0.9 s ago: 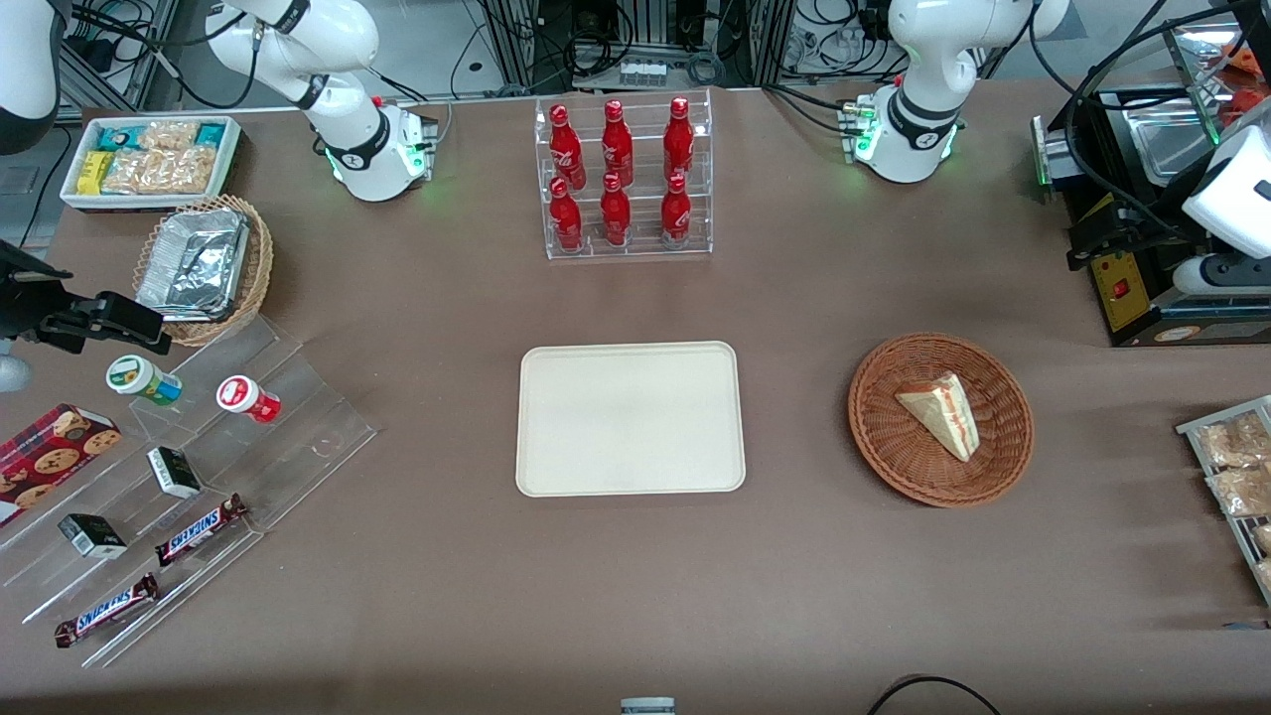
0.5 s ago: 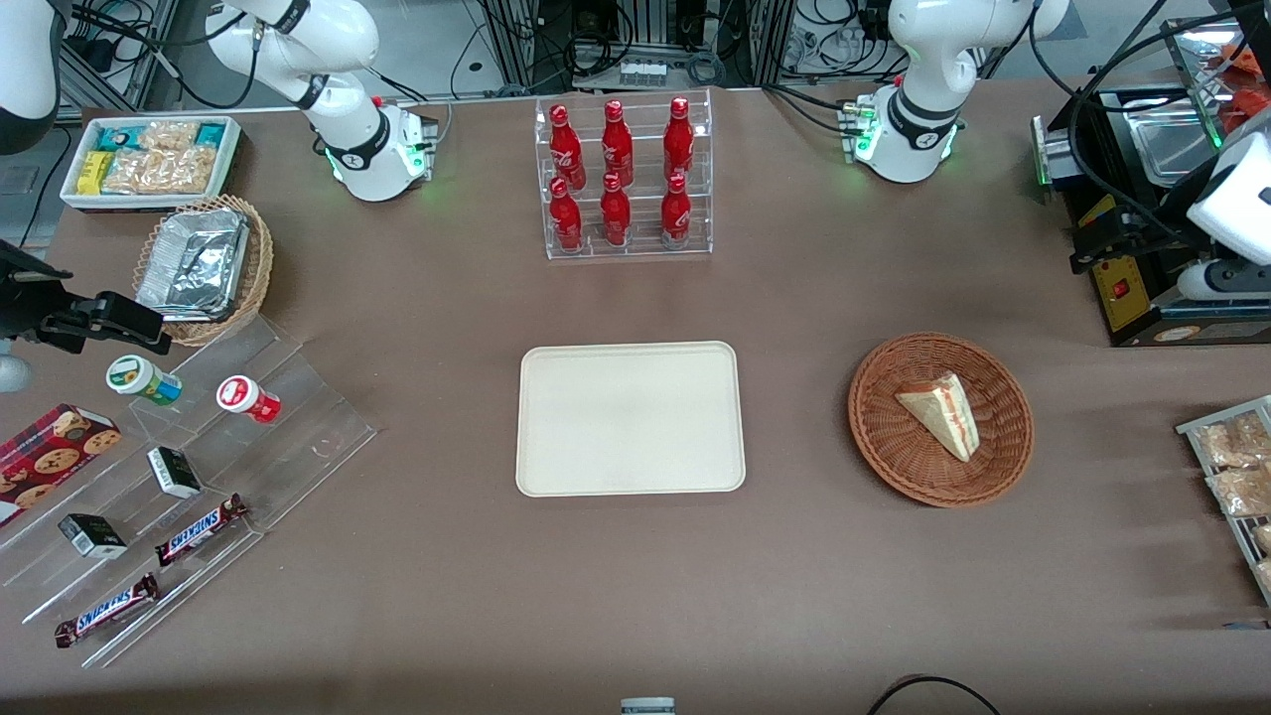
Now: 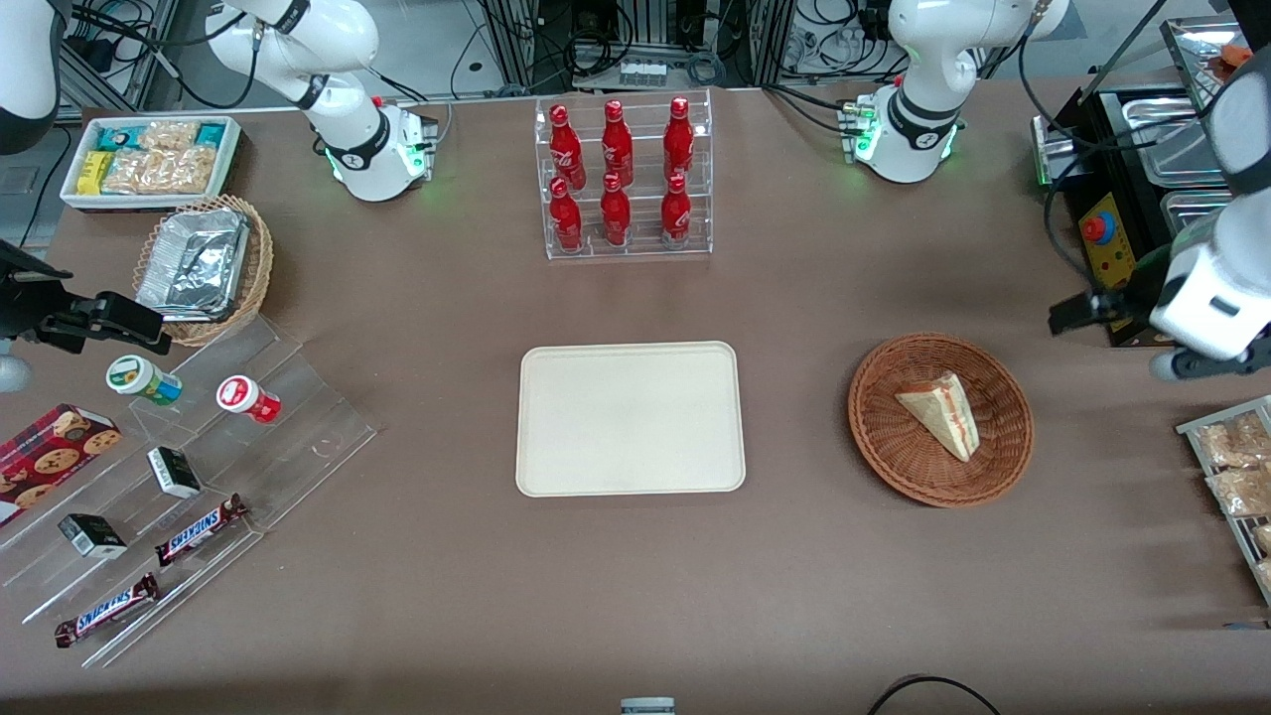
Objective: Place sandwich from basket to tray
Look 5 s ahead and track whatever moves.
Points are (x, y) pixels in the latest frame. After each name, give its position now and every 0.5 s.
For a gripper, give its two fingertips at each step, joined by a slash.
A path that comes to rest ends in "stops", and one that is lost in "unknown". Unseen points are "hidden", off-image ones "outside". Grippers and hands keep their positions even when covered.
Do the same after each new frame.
wrapped triangular sandwich: (943, 413) (943, 413) (943, 413) (943, 413) (943, 413) (913, 407) (859, 398) (751, 399) (652, 407) (635, 409) (635, 409)
gripper: (1055, 326)/(1128, 313) (1009, 382)/(1066, 360) (975, 408)/(1017, 376) (937, 413)/(974, 380) (926, 420)/(955, 392) (929, 410)/(941, 400) (888, 373)/(896, 368) (729, 373)/(739, 371) (635, 384)/(644, 383) (630, 391)/(640, 391) (610, 387)/(659, 387)

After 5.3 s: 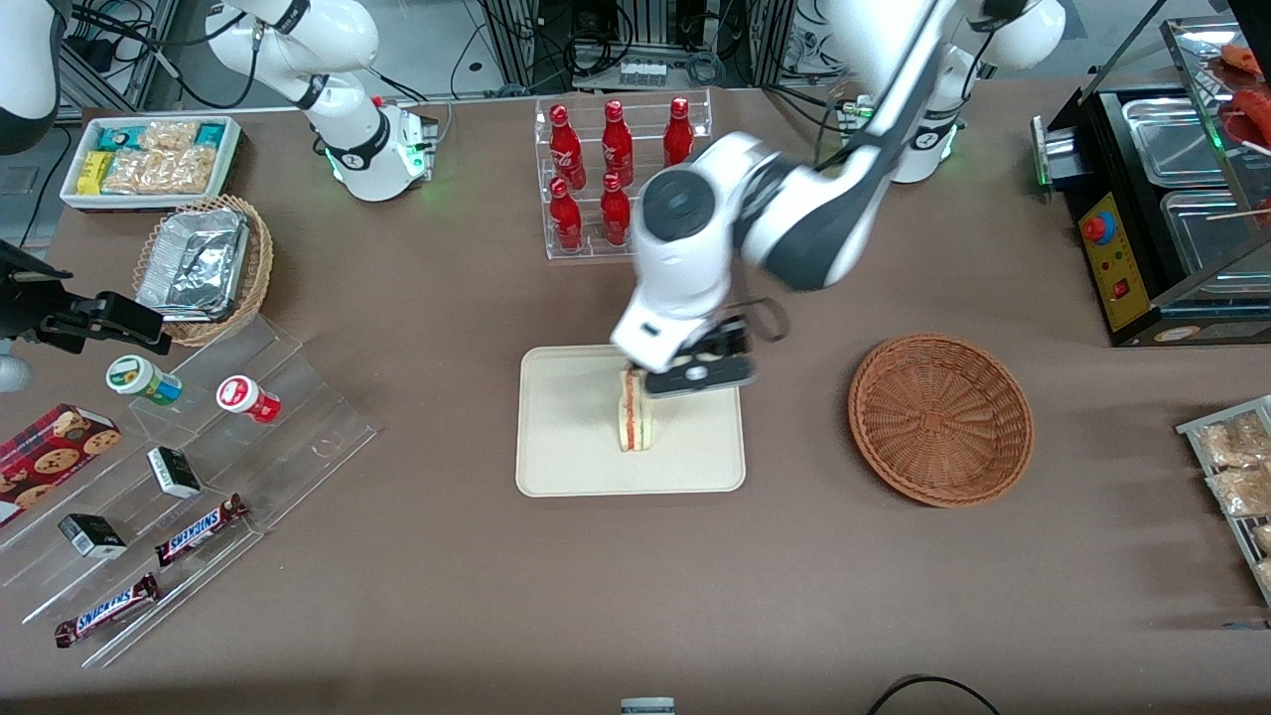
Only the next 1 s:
gripper: (661, 373)/(724, 362) (790, 350)/(863, 334) (942, 300)/(1023, 299)

